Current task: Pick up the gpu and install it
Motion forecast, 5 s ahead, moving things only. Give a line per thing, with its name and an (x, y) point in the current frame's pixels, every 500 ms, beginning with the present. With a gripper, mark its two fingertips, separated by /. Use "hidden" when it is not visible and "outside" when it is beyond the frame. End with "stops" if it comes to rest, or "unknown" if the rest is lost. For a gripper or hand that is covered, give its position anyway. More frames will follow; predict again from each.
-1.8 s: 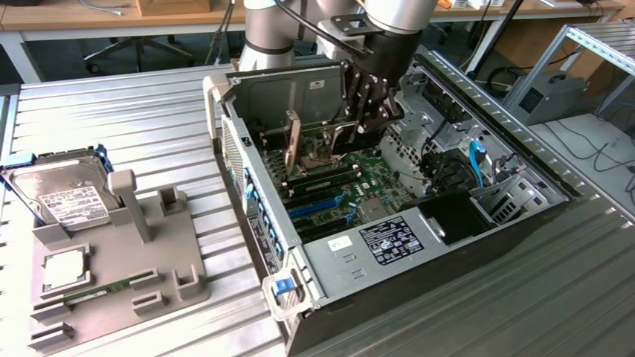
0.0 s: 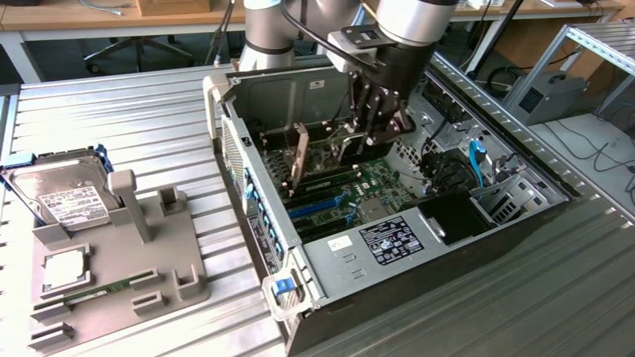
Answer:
graphics card with metal bracket: (343, 153) (343, 155) (342, 157) (341, 160) (340, 163) (339, 164) (336, 167) (332, 172) (330, 174) stops
black robot gripper: (370, 144)/(366, 138) (370, 146)/(366, 140) (369, 149)/(365, 143) (367, 153)/(363, 147) (366, 156)/(362, 150) (364, 158)/(360, 152) (362, 161)/(358, 155) (357, 165)/(353, 159) (355, 167)/(351, 161) stops

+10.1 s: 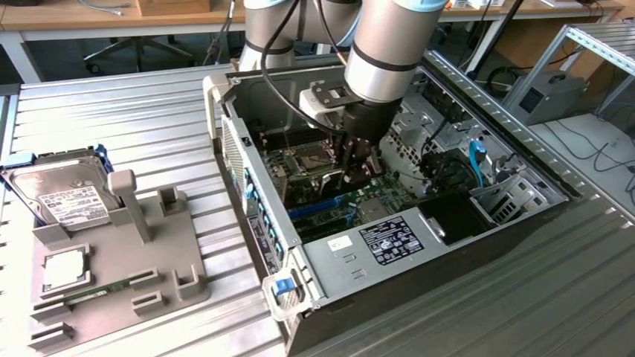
graphics card with metal bracket: (323, 184) (321, 185) (318, 187) (316, 188) (316, 188) stops
black robot gripper: (347, 179)/(343, 174) (345, 180)/(341, 174) (342, 182)/(338, 176) (340, 183)/(336, 177) (339, 183)/(335, 177) stops

